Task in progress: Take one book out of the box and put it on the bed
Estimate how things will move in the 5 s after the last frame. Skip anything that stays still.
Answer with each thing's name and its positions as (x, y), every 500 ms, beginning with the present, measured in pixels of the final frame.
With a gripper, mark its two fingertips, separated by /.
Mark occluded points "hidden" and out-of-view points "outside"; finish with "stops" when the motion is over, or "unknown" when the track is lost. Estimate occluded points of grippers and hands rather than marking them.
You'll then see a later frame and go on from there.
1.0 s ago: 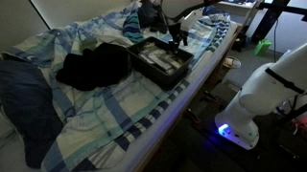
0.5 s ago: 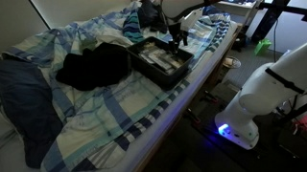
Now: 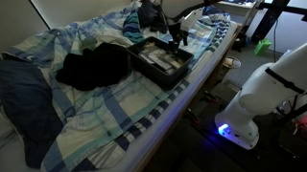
gripper: (185, 46)/(178, 55) (183, 47)/(176, 56) (176, 48)/(168, 57) (172, 52)/(164, 61) (171, 51)/(163, 61) (172, 51)/(164, 61) (172, 49)/(164, 60) (172, 46)/(164, 57) (174, 43)/(166, 54) (173, 46)/(168, 53) (172, 48)/(169, 51)

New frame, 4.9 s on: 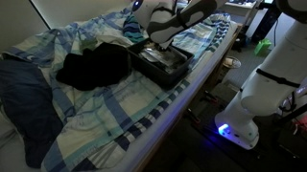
small thin book: (172, 55) (172, 55) (172, 54) (174, 50) (177, 38) (183, 26) (189, 27) (190, 36) (190, 44) stops
gripper: (171, 48)/(169, 51) (172, 47)/(169, 52) (171, 49)/(170, 50) (170, 45)/(169, 47) (170, 34)/(169, 35) (177, 18)/(175, 20) (184, 17)/(183, 19) (185, 28)/(184, 30) (187, 33)/(185, 36) (189, 26)/(181, 34) (186, 20)/(176, 29)

